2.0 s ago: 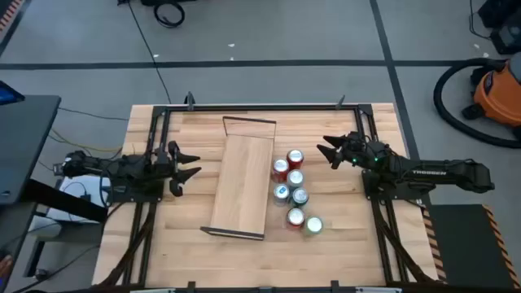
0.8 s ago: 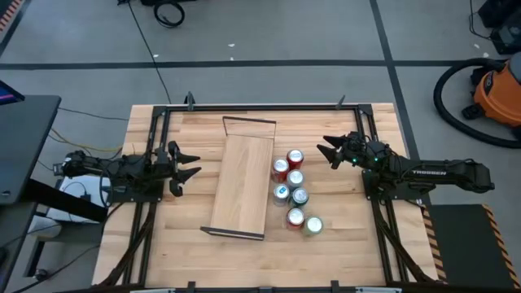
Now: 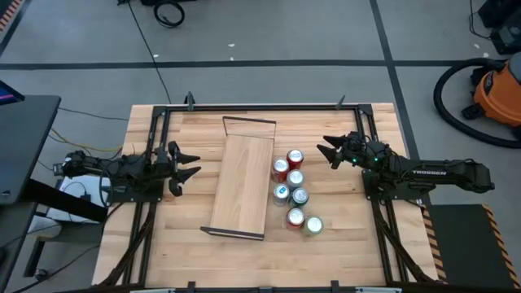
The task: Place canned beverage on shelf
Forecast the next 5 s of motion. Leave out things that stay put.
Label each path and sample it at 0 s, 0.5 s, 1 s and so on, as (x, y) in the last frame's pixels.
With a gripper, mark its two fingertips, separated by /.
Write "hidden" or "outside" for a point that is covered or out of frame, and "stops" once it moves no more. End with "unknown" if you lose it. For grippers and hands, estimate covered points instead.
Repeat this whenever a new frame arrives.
robot's left gripper: (200, 158)/(201, 168) (199, 157)/(200, 166) (196, 152)/(196, 161) (213, 152)/(215, 163) (235, 155)/(237, 166) (253, 150)/(255, 160) (265, 150)/(266, 166) (279, 152)/(280, 169) (284, 152)/(285, 168) (284, 155)/(285, 171) (283, 158)/(283, 174)
robot's right gripper: (317, 144)/(323, 137) (317, 144)/(323, 137) (319, 139)/(326, 132) (327, 129)/(331, 123) (319, 142)/(321, 133) (309, 151)/(312, 140) (302, 156)/(308, 142) (306, 167)/(311, 150) stops

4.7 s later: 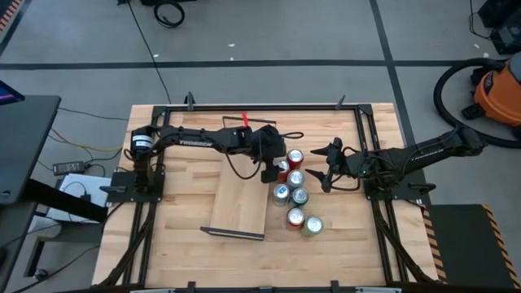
orange-red soda can: (282, 171) (281, 171) (280, 171) (280, 171) (279, 172) (280, 172) (280, 170) (279, 167) (279, 163) (279, 157) (276, 153)
robot's left gripper: (284, 154)/(285, 170) (283, 157)/(283, 173) (282, 159)/(282, 175) (284, 159)/(283, 174) (282, 159)/(281, 173) (281, 159)/(279, 173) (281, 156)/(280, 170) (281, 155)/(279, 169) (280, 153)/(278, 167) (280, 145)/(279, 159) (277, 139)/(276, 153)

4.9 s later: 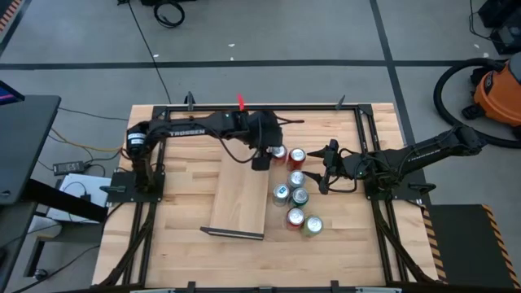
orange-red soda can: (278, 155) (270, 147) (264, 142) (264, 142) (263, 141) (262, 141) (263, 143) (264, 145) (260, 145) (253, 145) (246, 144)
robot's left gripper: (278, 142)/(277, 155) (266, 132)/(266, 145) (263, 130)/(263, 142) (263, 130)/(262, 142) (262, 126)/(261, 142) (263, 125)/(262, 142) (263, 130)/(263, 147) (264, 133)/(263, 149) (262, 134)/(261, 149) (254, 135)/(253, 150) (241, 133)/(242, 149)

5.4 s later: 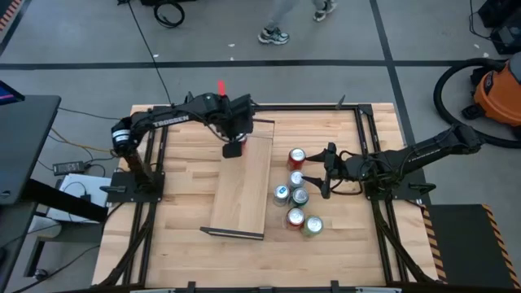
robot's left gripper: (238, 131)/(239, 147) (233, 130)/(234, 146) (231, 129)/(229, 144) (232, 129)/(229, 146) (233, 129)/(230, 148) (235, 128)/(231, 148) (242, 127)/(240, 148) (247, 147)/(247, 169) (258, 154)/(259, 176) (265, 163)/(264, 185) (270, 170)/(270, 193)
robot's right gripper: (302, 177)/(305, 159) (301, 176)/(304, 158) (301, 176)/(304, 158) (301, 176)/(304, 158) (301, 176)/(304, 158) (301, 176)/(304, 158) (301, 175)/(305, 157) (301, 173)/(305, 155) (298, 170)/(303, 152) (301, 167)/(307, 149) (305, 163)/(312, 147)

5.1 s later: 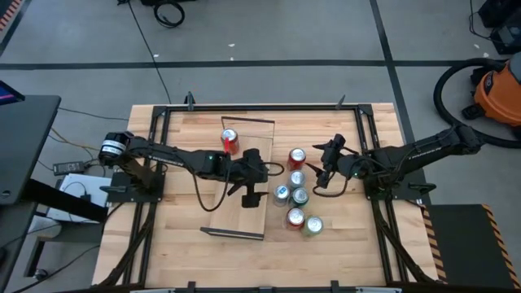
silver soda can: (281, 195) (281, 195) (281, 195) (281, 195) (280, 195) (280, 195) (272, 177) (263, 160) (255, 143) stops
robot's left gripper: (269, 171)/(269, 193) (272, 174)/(273, 197) (282, 177)/(283, 200) (284, 178)/(283, 200) (284, 184)/(281, 204) (281, 186)/(280, 198) (277, 164)/(277, 178) (265, 136)/(267, 149) (255, 133)/(257, 145) (253, 131)/(256, 145) (252, 127)/(256, 143)

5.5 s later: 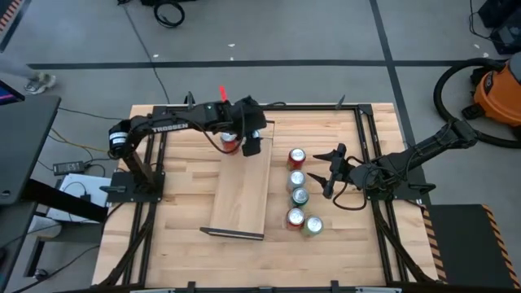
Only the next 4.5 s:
dark red soda can: (296, 159) (296, 159) (296, 159) (296, 159) (296, 159) (296, 159) (298, 159) (295, 154) (280, 150) (260, 169)
robot's left gripper: (259, 122)/(262, 139) (275, 140)/(277, 157) (289, 139)/(292, 155) (303, 139)/(305, 156) (301, 142)/(304, 162) (296, 146)/(299, 165) (298, 150)/(300, 165) (297, 144)/(299, 159) (280, 133)/(283, 150) (254, 158)/(257, 175)
robot's right gripper: (307, 173)/(313, 157) (307, 172)/(313, 156) (311, 167)/(318, 151) (316, 160)/(325, 147) (316, 164)/(324, 150) (316, 164)/(324, 151) (316, 165)/(324, 151) (316, 165)/(324, 151) stops

